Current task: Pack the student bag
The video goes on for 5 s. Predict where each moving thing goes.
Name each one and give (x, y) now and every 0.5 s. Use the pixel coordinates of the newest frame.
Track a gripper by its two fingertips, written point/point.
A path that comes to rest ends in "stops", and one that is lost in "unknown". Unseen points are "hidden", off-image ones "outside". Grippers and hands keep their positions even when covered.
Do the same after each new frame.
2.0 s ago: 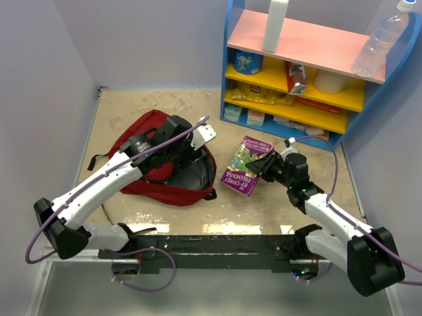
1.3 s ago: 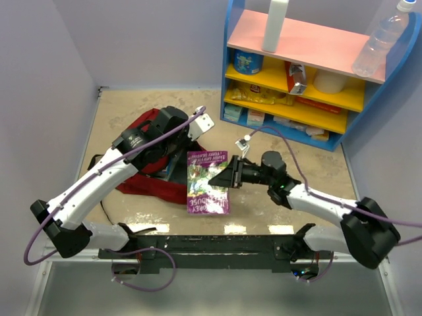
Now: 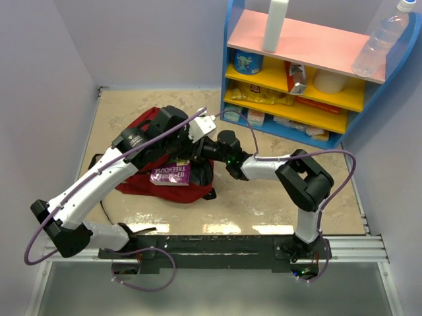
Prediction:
purple paperback book: (172, 165) (168, 161) (164, 158) hidden hidden hidden hidden hidden hidden hidden hidden
robot's left gripper: (182, 142)/(182, 142) (185, 142)/(185, 142) (186, 142)/(186, 142) (184, 142)/(184, 142) (185, 143)/(186, 146) (190, 135)/(198, 150) (179, 125)/(187, 139) (184, 157)/(188, 167) (184, 156)/(188, 165) (173, 138)/(177, 144) (162, 130)/(167, 135)
robot's right gripper: (174, 153)/(176, 155) (179, 149)/(181, 151) (172, 138)/(175, 141) (166, 139)/(175, 146) (176, 151)/(192, 156) (209, 157)/(225, 159) (216, 136)/(231, 145) (206, 137)/(219, 147) (206, 135)/(218, 141) (205, 136)/(215, 136) (207, 141)/(217, 140)

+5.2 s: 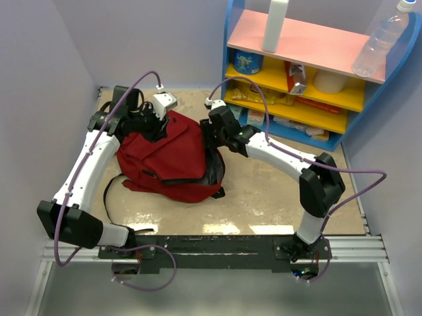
robot's left gripper: (163, 130)/(167, 135) (162, 130)/(166, 135) (161, 130)/(166, 135) (162, 130)/(168, 137) (182, 127)/(186, 138) (199, 114)/(200, 132) (211, 126)/(207, 140) (213, 139)/(211, 144) (216, 139)/(212, 146) (214, 143)/(214, 143) (213, 135)/(213, 135)
robot's right gripper: (203, 141)/(214, 138) (202, 139)/(210, 137) (204, 140)/(208, 139) (207, 138)/(207, 138) (212, 134)/(212, 134) (215, 137)/(216, 137) (219, 140)/(219, 140) (220, 140)/(220, 140) (220, 137)/(220, 137) (219, 151)/(222, 151) (199, 152)/(207, 154)

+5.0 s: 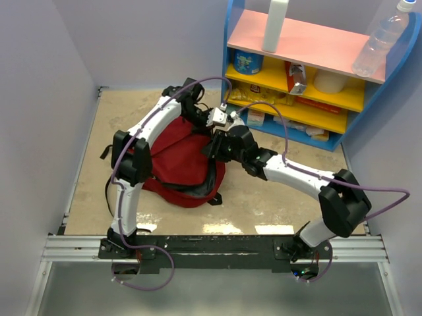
robot's right gripper: (200, 151)/(208, 153) (203, 164)/(207, 165) (211, 148)/(222, 152) (205, 147)/(213, 150) (205, 143)/(207, 144) (207, 139)/(208, 139) (203, 141)/(213, 144) (199, 145)/(207, 148) (204, 145)/(211, 147) (206, 146)/(214, 150) (204, 142)/(208, 144)

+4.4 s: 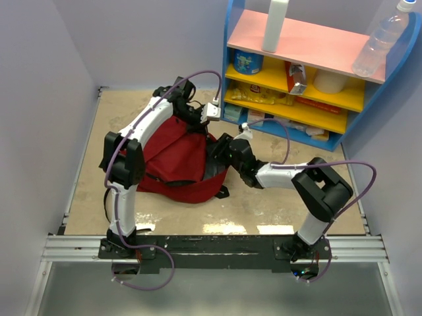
red backpack: (173, 160) (173, 160) (172, 161) (172, 161) (172, 162) (172, 163) (173, 162) (175, 157) (171, 161) (165, 165) (161, 165)
robot's left gripper: (208, 134)/(208, 134) (207, 135)/(207, 135) (207, 135)/(207, 135) (208, 136)/(208, 137) (208, 137)/(208, 137) (209, 137)/(209, 137) (211, 131)/(211, 131) (206, 123)/(206, 123) (190, 123)/(190, 123) (147, 117)/(155, 126) (172, 113)/(175, 129)
robot's right gripper: (207, 146)/(216, 151) (204, 142)/(208, 145) (206, 143)/(207, 143) (208, 142)/(208, 142) (213, 142)/(214, 142) (215, 143)/(216, 143) (224, 143)/(224, 143) (230, 143)/(230, 143) (229, 139)/(229, 139) (209, 126)/(209, 126) (204, 125)/(204, 125)

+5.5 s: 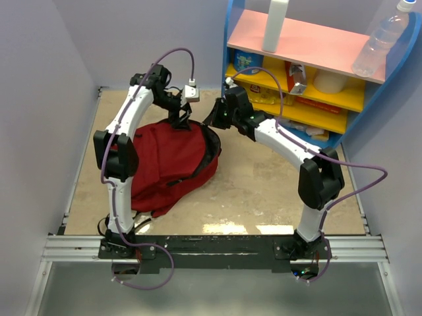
red backpack: (163, 165) (163, 165) (163, 165) (165, 163) (166, 157) (163, 154) stops
robot's left gripper: (192, 113)/(192, 129) (193, 120)/(193, 126) (195, 123)/(195, 123) (194, 118)/(194, 118) (184, 106)/(184, 106) (157, 103)/(157, 103) (178, 96)/(184, 109) (196, 113)/(196, 123) (197, 112)/(196, 122) (198, 117)/(197, 121) (200, 115)/(197, 126)
robot's right gripper: (206, 122)/(206, 122) (207, 122)/(207, 122) (207, 127)/(207, 127) (213, 130)/(213, 130) (216, 127)/(216, 127) (210, 122)/(211, 122) (205, 123)/(205, 123) (206, 124)/(206, 124) stops

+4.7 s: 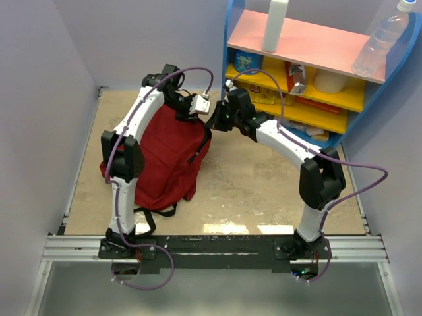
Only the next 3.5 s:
robot's left gripper: (198, 116)/(197, 122) (200, 118)/(198, 123) (199, 117)/(199, 117) (198, 117)/(198, 117) (196, 113)/(196, 113) (196, 105)/(198, 118) (175, 101)/(187, 119) (161, 127)/(177, 140)
robot's right gripper: (206, 126)/(206, 126) (205, 127)/(205, 127) (207, 129)/(207, 129) (213, 135)/(213, 135) (203, 151)/(203, 151) (191, 157)/(209, 156) (210, 143)/(231, 142) (214, 144)/(235, 142)

